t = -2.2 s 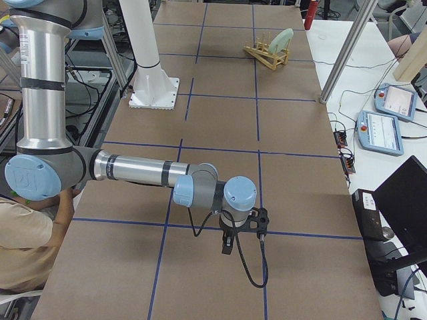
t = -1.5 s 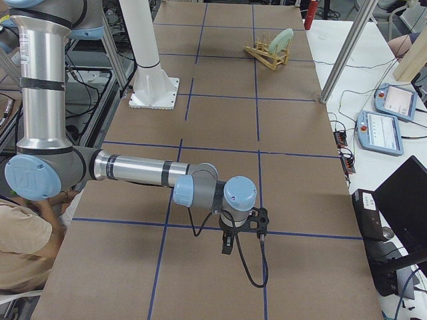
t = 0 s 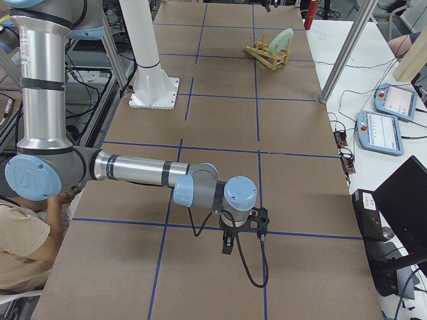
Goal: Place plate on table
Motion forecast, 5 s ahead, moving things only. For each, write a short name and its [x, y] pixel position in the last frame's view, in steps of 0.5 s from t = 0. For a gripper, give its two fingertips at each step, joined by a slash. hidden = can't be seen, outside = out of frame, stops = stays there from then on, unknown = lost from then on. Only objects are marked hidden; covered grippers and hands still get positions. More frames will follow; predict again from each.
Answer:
pale green plate: [281, 41] [281, 41] [281, 41] [281, 41] [281, 41] [282, 35] [284, 25] [268, 33] [243, 51] [218, 68] [217, 72]
robot's left gripper: [267, 15]/[274, 11] [277, 28]/[284, 22] [278, 33]/[284, 29] [281, 35]/[286, 32] [283, 36]/[287, 33] [286, 33]/[286, 33] [289, 16]/[289, 16] [276, 22]/[276, 22] [244, 57]/[244, 57] [224, 77]/[224, 77] [225, 82]/[225, 82]

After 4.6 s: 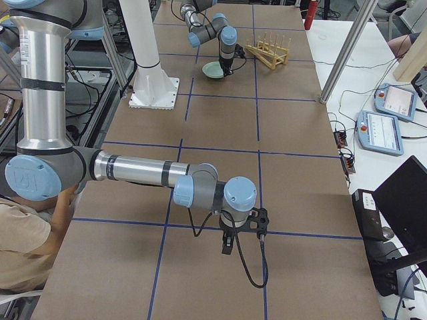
robot's left gripper: [224, 78]/[224, 78] [225, 82]/[226, 82] [233, 67]/[236, 77] [251, 33]/[253, 43] outside/[257, 5] outside outside outside stops

